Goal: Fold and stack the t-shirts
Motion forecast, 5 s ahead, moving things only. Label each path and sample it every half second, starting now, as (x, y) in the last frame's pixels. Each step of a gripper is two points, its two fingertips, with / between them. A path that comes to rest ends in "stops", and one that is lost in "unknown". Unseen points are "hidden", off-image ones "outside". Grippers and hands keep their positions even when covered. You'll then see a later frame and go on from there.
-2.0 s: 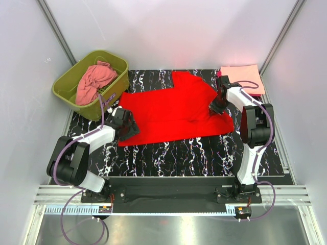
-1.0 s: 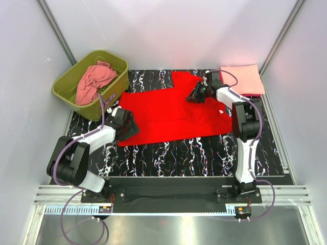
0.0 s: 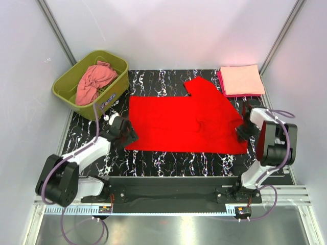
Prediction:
left gripper: (137, 138)/(125, 146) (140, 114)/(130, 120) (142, 101)/(131, 106) (143, 104)/(130, 107) (142, 105)/(129, 107) (140, 104)/(129, 106) (138, 105)/(130, 107) (136, 103)/(132, 104) (136, 96)/(133, 97) stops
right gripper: (236, 130)/(242, 140) (230, 99)/(239, 106) (219, 81)/(228, 86) (211, 83)/(220, 87) (213, 84)/(221, 88) (213, 85)/(220, 88) (214, 85)/(218, 88) (215, 83)/(218, 85) (214, 82)/(218, 83) (210, 83)/(213, 84) (212, 83)/(215, 85)

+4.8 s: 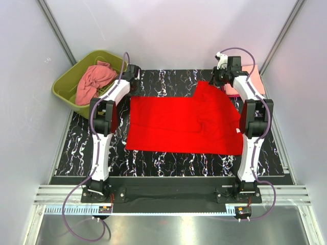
red t-shirt: (188, 122) (188, 122) (187, 122) (187, 124) (187, 127) (187, 130) stops
left gripper: (135, 95)/(132, 96) (134, 95)/(131, 95) (134, 93)/(130, 93) (132, 98)/(129, 98) (131, 103)/(128, 104) (130, 111)/(127, 111) (131, 119)/(128, 119) (138, 113)/(127, 115) (147, 113)/(131, 116) (151, 114)/(136, 118) (155, 120)/(139, 123)
right gripper: (210, 83)/(213, 85) (214, 84)/(217, 85) (218, 85)/(221, 87) (223, 92)/(226, 93) (228, 100)/(230, 101) (229, 112)/(232, 114) (228, 123)/(232, 126) (227, 120)/(235, 125) (222, 117)/(234, 123) (217, 116)/(231, 122) (208, 122)/(221, 124)

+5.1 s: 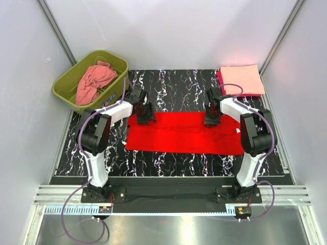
left gripper: (156, 121)/(140, 125) (170, 116)/(154, 119) (195, 126)/(181, 126) (203, 124)/(188, 123) (204, 121)/(189, 121) (208, 116)/(193, 116) stops
right gripper: (205, 124)/(219, 125) (218, 115)/(232, 121) (232, 116)/(244, 125) (234, 118)/(244, 128) (235, 118)/(244, 127) (233, 115)/(243, 125) (231, 119)/(241, 129) (232, 120)/(240, 128) (232, 121)/(240, 127) (230, 123)/(236, 127) (225, 127)/(230, 130)

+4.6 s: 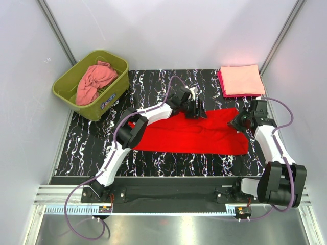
left gripper: (207, 118)/(193, 118) (207, 118)/(193, 118) (206, 118)/(192, 118) (202, 116)/(188, 116) (196, 113)/(181, 115) (188, 111)/(173, 115) (188, 109)/(174, 112) (192, 108)/(178, 111) (190, 112)/(176, 115) (195, 115)/(181, 116) (200, 118)/(189, 119)
right gripper: (228, 124)/(232, 127) (224, 128)/(229, 131) (223, 129)/(227, 133) (230, 119)/(236, 125) (234, 112)/(241, 119) (233, 112)/(239, 118) (230, 109)/(237, 114) (214, 115)/(227, 119) (209, 122)/(222, 123) (209, 121)/(222, 122) (212, 121)/(224, 123)

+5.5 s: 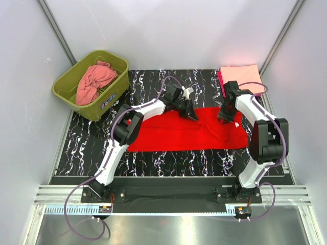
red t-shirt: (187, 130) (187, 130) (187, 130) (187, 130) (187, 130) (187, 130) (186, 129) (185, 129) (184, 130) (176, 127) (173, 122)
left gripper: (198, 120)/(192, 119) (199, 116)/(194, 115) (206, 119)/(201, 119) (208, 124)/(203, 124) (207, 124)/(203, 124) (207, 124)/(203, 124) (203, 118)/(196, 119) (186, 120)/(175, 122) (160, 134)/(145, 137) (153, 140)/(137, 145) (152, 143)/(135, 148)
right gripper: (218, 119)/(229, 122) (225, 125)/(236, 140) (225, 126)/(232, 144) (225, 123)/(233, 139) (229, 122)/(238, 137) (227, 131)/(236, 142) (225, 126)/(234, 136) (223, 120)/(232, 131) (218, 122)/(227, 133) (205, 105)/(216, 112) (203, 92)/(214, 96)

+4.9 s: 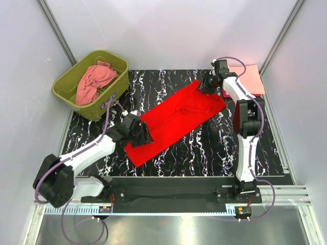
red t-shirt: (173, 122) (173, 122) (171, 122) (170, 120) (170, 120) (169, 121) (166, 123) (161, 128) (165, 125) (167, 122) (167, 122)
left gripper: (152, 141)/(135, 146) (152, 149)/(135, 154) (153, 149)/(135, 156) (148, 138)/(130, 145) (135, 136)/(119, 143) (137, 134)/(121, 141) (135, 135)/(119, 144) (131, 141)/(116, 152) (128, 129)/(116, 140) (134, 131)/(124, 141) (137, 137)/(124, 146)
right gripper: (197, 89)/(209, 94) (219, 98)/(225, 103) (218, 96)/(223, 101) (213, 91)/(219, 95) (191, 95)/(204, 101) (183, 105)/(195, 110) (192, 108)/(203, 112) (203, 99)/(210, 103) (205, 91)/(210, 94) (201, 84)/(208, 88) (198, 82)/(208, 88)

